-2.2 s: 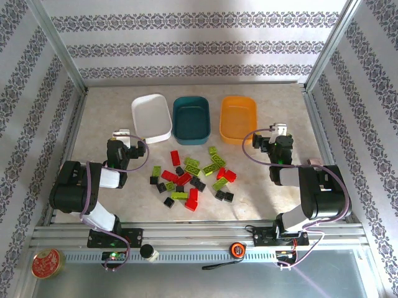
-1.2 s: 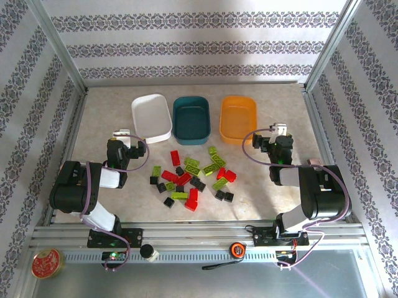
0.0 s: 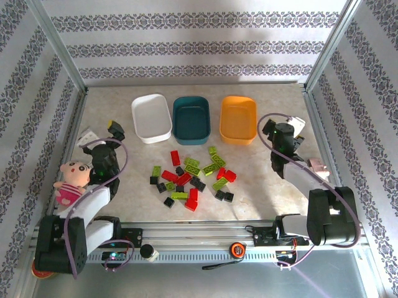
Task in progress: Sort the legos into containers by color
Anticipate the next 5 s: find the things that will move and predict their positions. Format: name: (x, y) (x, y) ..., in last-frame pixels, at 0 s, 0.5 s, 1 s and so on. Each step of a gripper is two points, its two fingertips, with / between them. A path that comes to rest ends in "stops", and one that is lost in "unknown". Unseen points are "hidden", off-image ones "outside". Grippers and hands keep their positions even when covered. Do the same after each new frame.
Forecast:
white container: (152, 118) (152, 118) (152, 118) (152, 118) (154, 122) (156, 126) stops
robot's left gripper: (92, 136)/(110, 122) (107, 123)/(119, 113) (162, 117)/(174, 114) (166, 120)/(178, 118) (174, 134)/(184, 133) (171, 129)/(185, 128) (156, 133)/(174, 130) (140, 143)/(157, 138) (141, 143)/(158, 138) stops
robot's right gripper: (275, 122)/(294, 134) (253, 121)/(266, 131) (221, 123)/(234, 127) (217, 124)/(231, 128) (208, 129)/(222, 131) (205, 131)/(219, 133) (222, 153)/(237, 154) (226, 187)/(240, 187) (225, 197)/(238, 196) (231, 197)/(241, 196) (234, 168)/(240, 168)

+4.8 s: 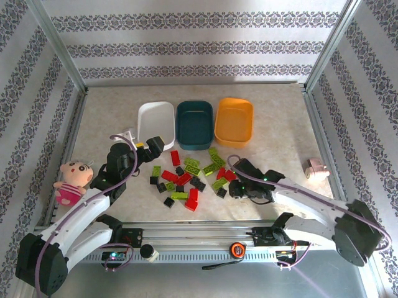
green lego brick: (156, 171) (156, 171) (156, 171) (156, 171) hidden hidden (194, 134) (231, 120) (206, 157) (196, 166) (196, 168)
robot's left gripper: (144, 143)/(161, 138) (143, 150)/(161, 144) (142, 161)/(160, 154) (148, 174)/(162, 171) (149, 180)/(162, 179) (153, 177)/(159, 177) (198, 137)/(204, 137) (225, 127)/(230, 127) (198, 163)/(203, 164) (192, 174)/(200, 175) (190, 177)/(200, 179)
robot's right gripper: (233, 190)/(239, 190) (224, 129)/(230, 130) (223, 126)/(234, 128) (225, 130)/(237, 132) (227, 133)/(239, 135) (228, 133)/(240, 135) (237, 149)/(249, 152) (244, 158)/(256, 161) (232, 161)/(244, 162) (225, 161)/(237, 162) (225, 161)/(237, 161)

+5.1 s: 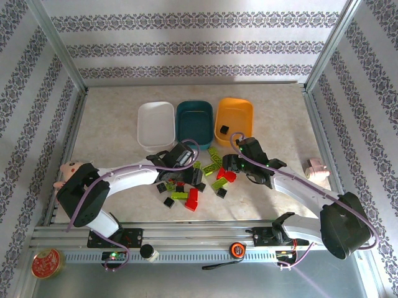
robot's left gripper: (190, 177)/(200, 178) (191, 175)/(197, 177) (204, 154)/(210, 156) (231, 120)/(238, 121) (217, 117)/(229, 117) (160, 146)/(177, 145) (147, 160)/(165, 159) (146, 162)/(165, 161) stops
robot's right gripper: (225, 161)/(237, 161) (226, 160)/(238, 161) (231, 159)/(243, 160) (235, 162)/(248, 163) (234, 165)/(247, 166) (202, 166)/(214, 165) (192, 162)/(203, 161) (192, 166)/(199, 165) (195, 163)/(198, 162) (192, 166)/(198, 165) (193, 164)/(195, 164)

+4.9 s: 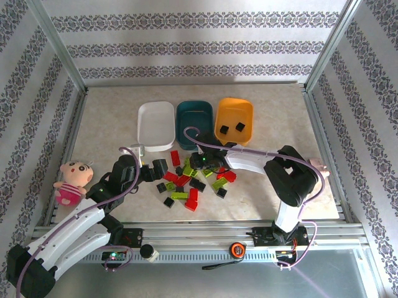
green lego brick: (196, 170) (196, 169) (194, 148) (192, 127) (194, 132) stops
red lego brick: (175, 158) (175, 158) (175, 158) (175, 158) (175, 158) hidden hidden (170, 157) hidden (164, 125) (163, 125)
robot's left gripper: (145, 163)/(164, 162) (145, 163)/(164, 162) (144, 163)/(164, 162) (145, 165)/(164, 163) (146, 172)/(165, 169) (162, 161)/(178, 160) (165, 157)/(180, 156) (167, 160)/(173, 160) (160, 138)/(166, 137) (158, 120)/(163, 119) (155, 122)/(168, 116)
robot's right gripper: (193, 164)/(196, 164) (193, 163)/(195, 162) (199, 146)/(200, 147) (197, 120)/(200, 120) (196, 120)/(206, 120) (203, 136)/(213, 136) (209, 138)/(219, 138) (210, 139)/(221, 139) (212, 141)/(223, 141) (218, 144)/(229, 145) (224, 165)/(236, 165)

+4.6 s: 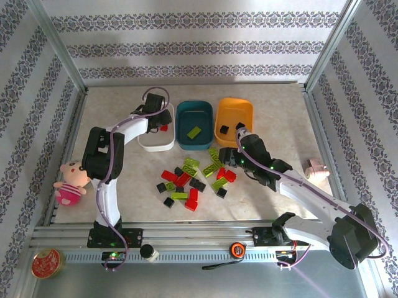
green lego brick: (218, 161) hidden hidden hidden hidden hidden (211, 129) hidden (188, 120) stops
robot's left gripper: (157, 121)/(166, 118) (156, 124)/(171, 118) (155, 156)/(171, 152) (152, 160)/(168, 157) (151, 162)/(168, 158) (150, 162)/(167, 158) (143, 162)/(162, 158) (139, 166)/(158, 161) (149, 175)/(167, 172) (161, 199)/(175, 203) (165, 202)/(174, 205)
robot's right gripper: (221, 152)/(232, 153) (218, 164)/(231, 164) (207, 159)/(219, 157) (213, 161)/(223, 159) (223, 166)/(233, 165) (226, 161)/(232, 160) (196, 127)/(202, 126) (185, 121)/(195, 120) (191, 127)/(204, 125) (210, 153)/(224, 151) (214, 146)/(228, 145)

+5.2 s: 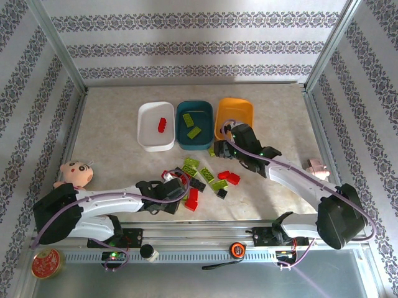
robot's left gripper: (169, 201)/(175, 204) (192, 165)/(198, 167) (227, 123)/(233, 124) (226, 119)/(240, 120) (182, 135)/(201, 135) (150, 160)/(169, 159) (147, 165)/(166, 162) (146, 166)/(166, 163) (146, 166)/(166, 163) (145, 167)/(165, 165) (146, 172)/(167, 170)
robot's right gripper: (217, 145)/(231, 145) (232, 146)/(246, 148) (238, 154)/(252, 157) (235, 159)/(249, 161) (212, 161)/(226, 160) (210, 155)/(221, 154) (210, 156)/(221, 154) (209, 150)/(219, 148) (215, 155)/(220, 154) (194, 122)/(200, 121) (192, 122)/(204, 121)

